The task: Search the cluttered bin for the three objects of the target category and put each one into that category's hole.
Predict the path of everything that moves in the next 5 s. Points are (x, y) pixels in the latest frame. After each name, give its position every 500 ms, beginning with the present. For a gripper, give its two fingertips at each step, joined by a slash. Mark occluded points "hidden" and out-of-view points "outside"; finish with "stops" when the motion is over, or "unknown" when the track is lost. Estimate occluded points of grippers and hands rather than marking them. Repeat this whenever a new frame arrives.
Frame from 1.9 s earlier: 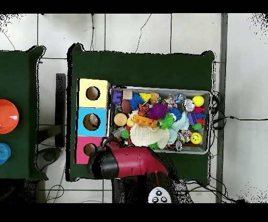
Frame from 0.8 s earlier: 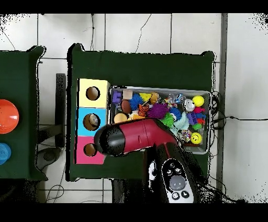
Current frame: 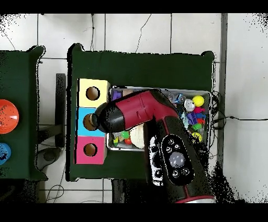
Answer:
robot gripper: (116, 115)/(122, 120) (124, 107)/(130, 112) (136, 98)/(143, 104) (150, 87)/(156, 93) (157, 82)/(163, 88) (167, 81)/(172, 87) (177, 81)/(182, 88) (177, 82)/(181, 90) (170, 88)/(173, 96) (166, 93)/(169, 101) (165, 94)/(167, 102)

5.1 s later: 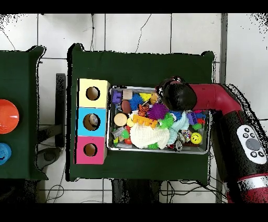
robot gripper: (165, 94)/(167, 102) (165, 93)/(168, 101) (165, 89)/(167, 97) (166, 86)/(168, 94) (170, 85)/(172, 93) (173, 85)/(175, 93) (175, 88)/(177, 96) (179, 92)/(181, 100) (182, 96)/(184, 104) (182, 101)/(184, 109) (178, 106)/(180, 114)

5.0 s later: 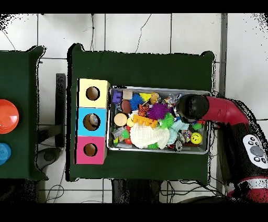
purple spiky ball: (158, 111) (157, 111) (155, 111) (155, 109) (154, 106) (154, 106) (156, 109) stops
robot gripper: (178, 106)/(180, 114) (174, 108)/(176, 116) (171, 107)/(173, 115) (169, 106)/(171, 114) (167, 102)/(169, 110) (168, 97)/(171, 105) (175, 95)/(177, 103) (181, 97)/(184, 105) (181, 99)/(183, 107) (177, 99)/(180, 107) (176, 99)/(179, 107)

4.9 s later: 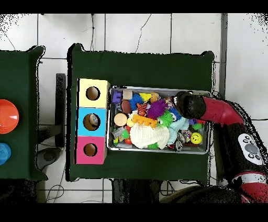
robot gripper: (177, 99)/(180, 107) (173, 98)/(175, 106) (173, 98)/(175, 106) (173, 98)/(175, 106) (172, 98)/(174, 106) (170, 98)/(173, 106) (163, 98)/(165, 106) (160, 95)/(162, 103) (165, 95)/(166, 104) (168, 96)/(169, 105) (168, 96)/(168, 104)

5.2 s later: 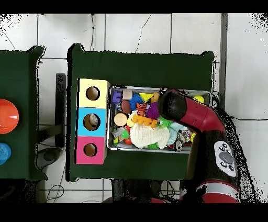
robot gripper: (168, 96)/(167, 104) (168, 96)/(167, 104) (170, 96)/(169, 104) (178, 97)/(177, 105) (177, 99)/(176, 107) (172, 99)/(171, 107) (168, 98)/(168, 107) (167, 98)/(166, 106) (166, 97)/(165, 105) (167, 97)/(167, 105) (171, 98)/(170, 106)

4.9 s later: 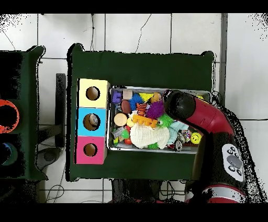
robot gripper: (170, 98)/(170, 106) (172, 98)/(171, 106) (172, 98)/(171, 106) (172, 99)/(171, 107) (170, 99)/(170, 107) (170, 98)/(169, 105) (171, 96)/(170, 102) (173, 91)/(172, 97) (173, 90)/(172, 96) (172, 93)/(171, 100) (170, 95)/(169, 101)

